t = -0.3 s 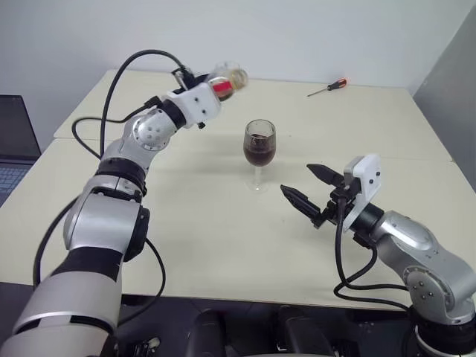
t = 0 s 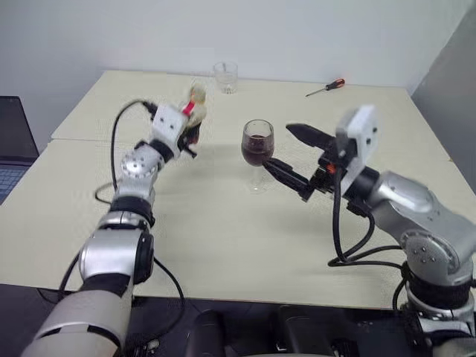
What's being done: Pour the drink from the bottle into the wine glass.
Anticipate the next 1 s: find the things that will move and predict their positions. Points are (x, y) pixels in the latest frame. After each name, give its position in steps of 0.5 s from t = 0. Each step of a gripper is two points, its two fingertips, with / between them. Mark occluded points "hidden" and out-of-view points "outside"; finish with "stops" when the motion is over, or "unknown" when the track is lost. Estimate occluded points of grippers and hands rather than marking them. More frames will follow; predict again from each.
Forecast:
clear plastic bottle with red label: (192, 117) (171, 148) (164, 155)
left gripper: (181, 115)/(202, 123) (158, 147)/(182, 148) (152, 163)/(181, 162)
right gripper: (262, 162)/(286, 126) (240, 182)/(260, 148) (238, 187)/(257, 153)

